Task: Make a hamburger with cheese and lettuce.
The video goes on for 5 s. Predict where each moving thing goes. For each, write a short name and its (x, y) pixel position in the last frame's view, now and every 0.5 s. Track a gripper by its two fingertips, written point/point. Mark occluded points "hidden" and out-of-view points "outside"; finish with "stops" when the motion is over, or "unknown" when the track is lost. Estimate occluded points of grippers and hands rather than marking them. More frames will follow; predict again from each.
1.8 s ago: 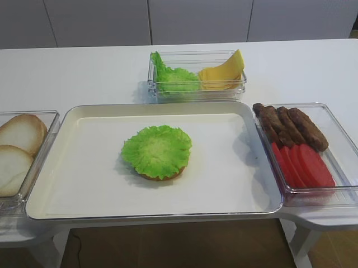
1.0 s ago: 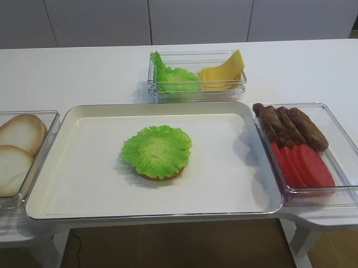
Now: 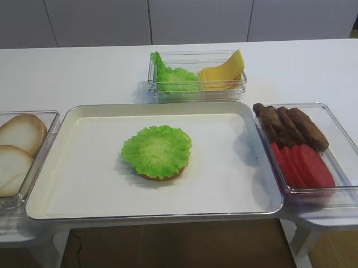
robot's right gripper: outside outside (327, 21)/(355, 27) (304, 58)/(334, 57) (272, 121)/(297, 117) (262, 150)/(284, 144) (262, 155)/(282, 149) (264, 151)/(276, 147) (266, 150)/(277, 147) stops

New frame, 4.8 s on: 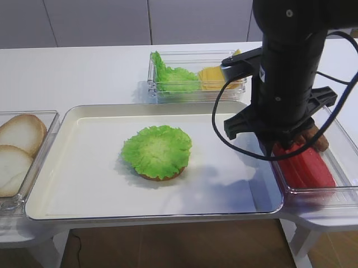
red tomato slice: (284, 165) (284, 165) (284, 165) (285, 165) (286, 165) (286, 161) (285, 153) (284, 144) (273, 121) (250, 110) (225, 114)
robot's right gripper: (265, 152)/(281, 147) (264, 155)/(279, 148) (268, 154)/(282, 147) (268, 151)/(279, 146) (270, 150)/(276, 147) (272, 144)/(276, 142) (277, 129)/(281, 127) (278, 121)/(283, 119) (268, 95)/(273, 94) (254, 74)/(258, 73) (220, 75)/(224, 74)

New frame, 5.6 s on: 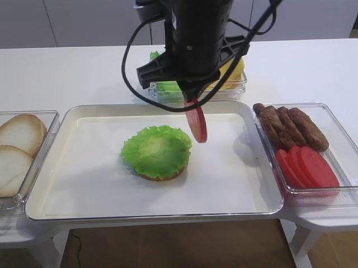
red tomato slice: (195, 119) (189, 122) (184, 125) (179, 127) (177, 127) (176, 127) (172, 130) (159, 144) stops
robot's right gripper: (188, 98)/(192, 97) (178, 108)/(181, 107) (171, 111)/(174, 109) (170, 107)/(173, 106) (168, 103)/(171, 101) (164, 109)/(168, 107) (156, 114)/(166, 109) (145, 121)/(170, 110) (146, 124)/(173, 113) (208, 90)/(234, 86) (326, 46)/(356, 47)

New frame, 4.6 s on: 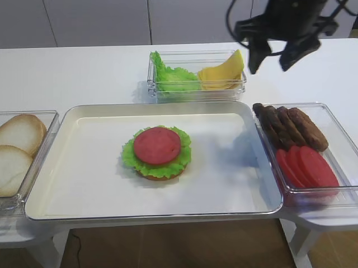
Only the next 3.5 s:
robot's right gripper: (243, 73)/(270, 70) (339, 29)/outside outside outside stops

